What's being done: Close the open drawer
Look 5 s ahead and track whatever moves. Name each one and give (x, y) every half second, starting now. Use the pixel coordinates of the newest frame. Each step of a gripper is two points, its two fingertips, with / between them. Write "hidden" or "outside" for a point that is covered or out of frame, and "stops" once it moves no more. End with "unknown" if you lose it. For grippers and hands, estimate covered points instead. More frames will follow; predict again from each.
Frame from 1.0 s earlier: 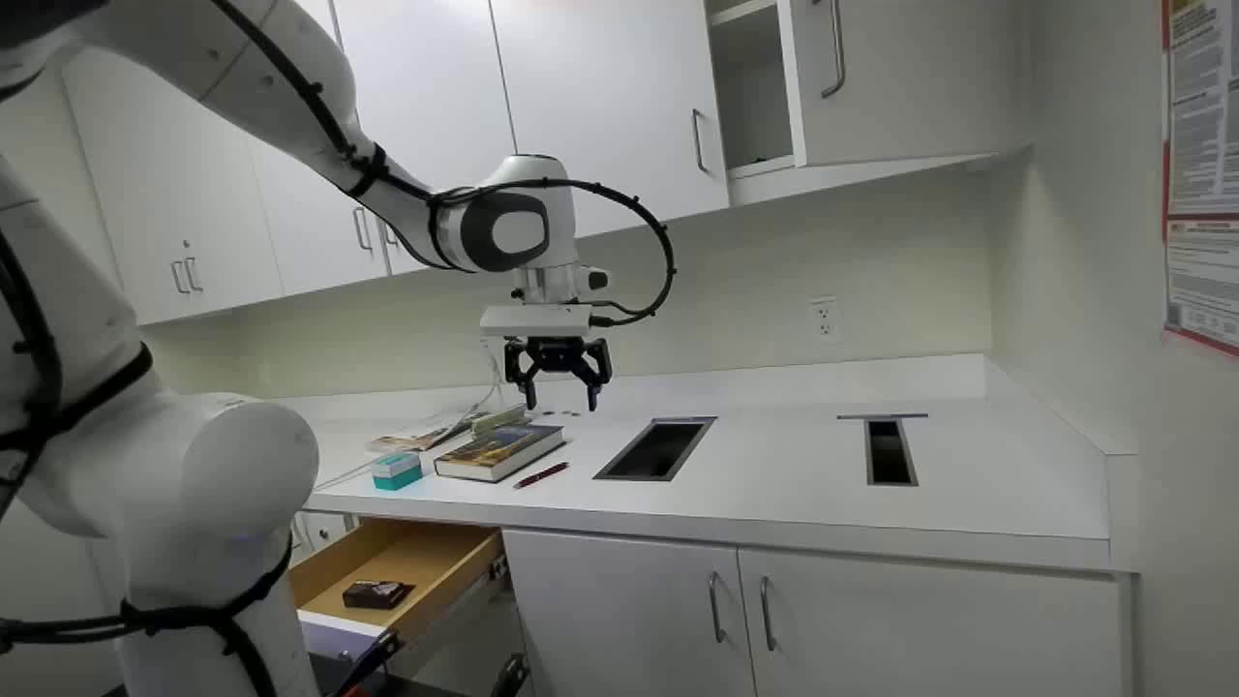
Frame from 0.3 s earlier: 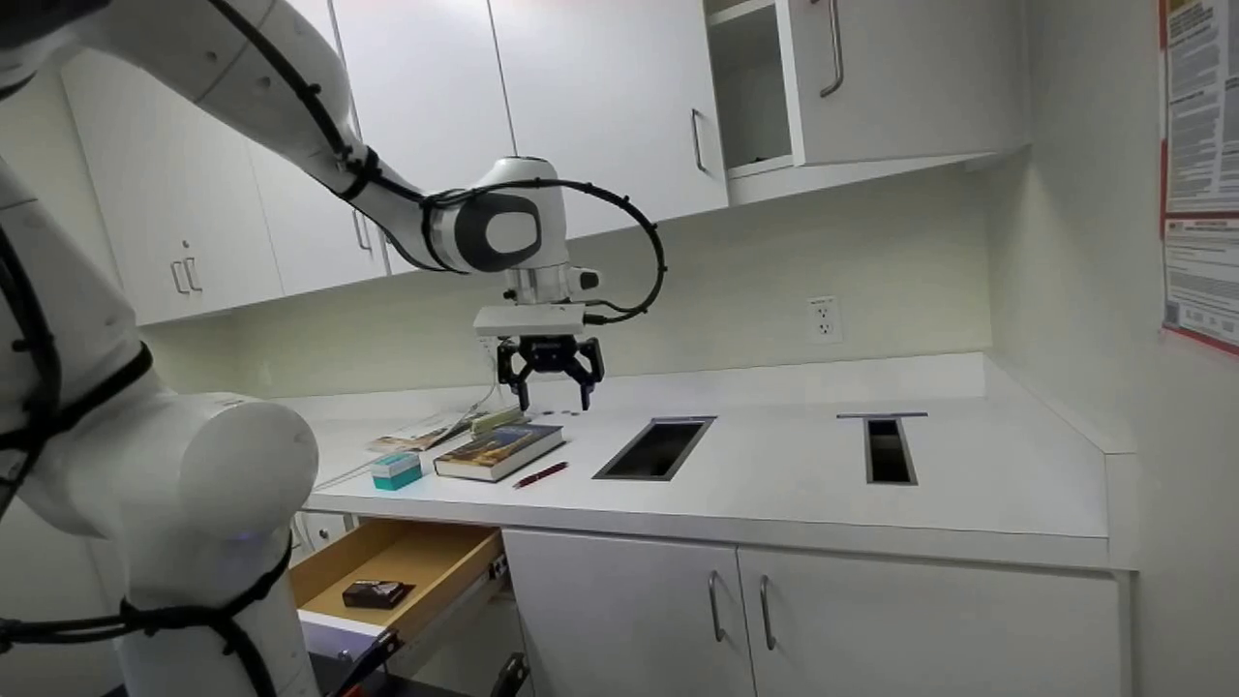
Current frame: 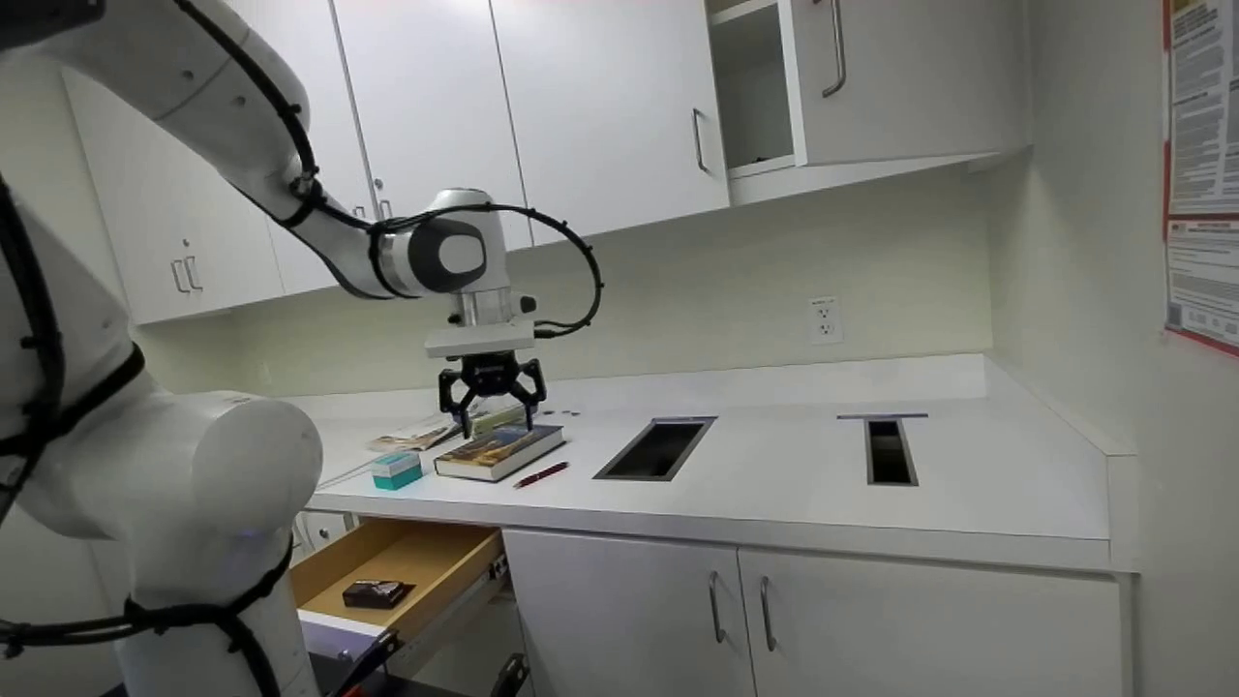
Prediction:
gripper: (530, 428)/(473, 437) (417, 447)/(357, 465) (345, 461)/(281, 482) (333, 472)/(268, 493) (247, 529)/(186, 562) (205, 599)/(149, 634) (184, 609)/(145, 644) (148, 637)/(143, 661) (149, 643)/(151, 664) (162, 630)/(186, 637) (191, 640)/(201, 641)

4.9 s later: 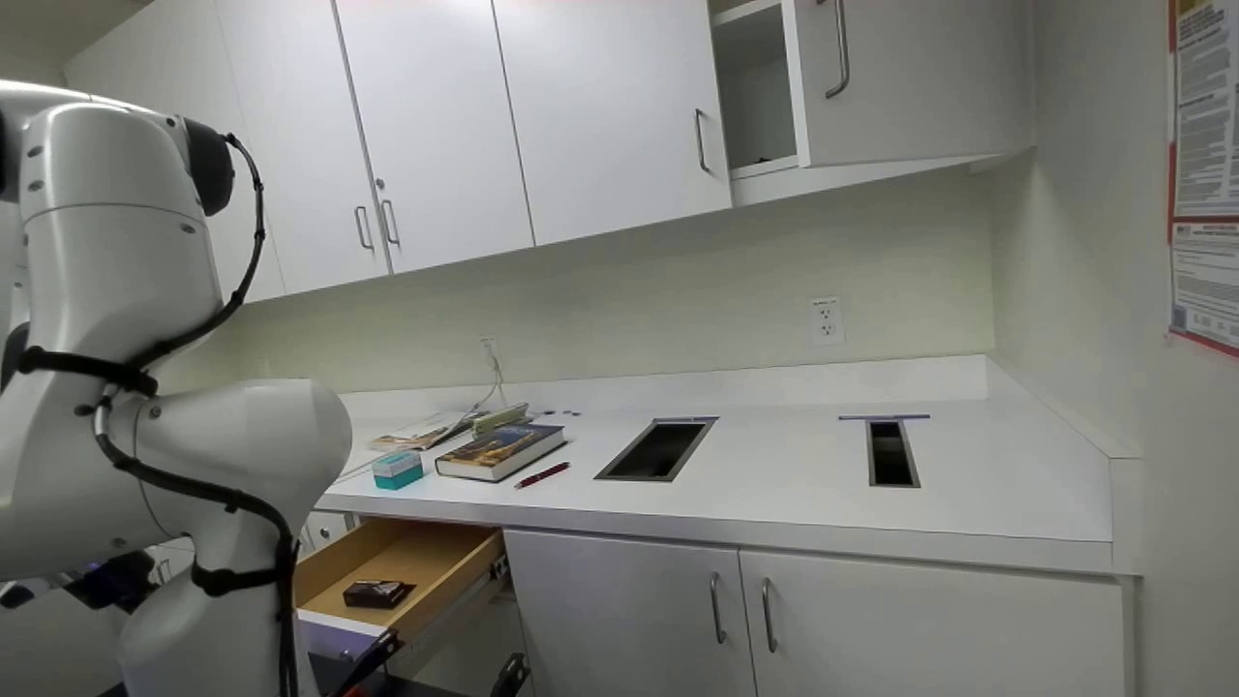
wooden drawer with white front: (387, 592) (387, 592) (387, 592) (392, 589) (401, 584) (415, 579) (428, 574) (435, 572) (439, 570) stops
small black box: (378, 594) (378, 594) (378, 594) (388, 586) (403, 575) (423, 560) (440, 548) (446, 543) (449, 542) hidden hidden
gripper: (184, 636)/(199, 639) (199, 647)/(200, 647) (219, 633)/(220, 633) (258, 626)/(258, 626) (289, 601)/(289, 601) (326, 575)/(327, 575) (364, 551)/(364, 552) (368, 549)/(368, 549) (377, 544)/(377, 544) (393, 545)/(393, 545) (375, 516)/(375, 516)

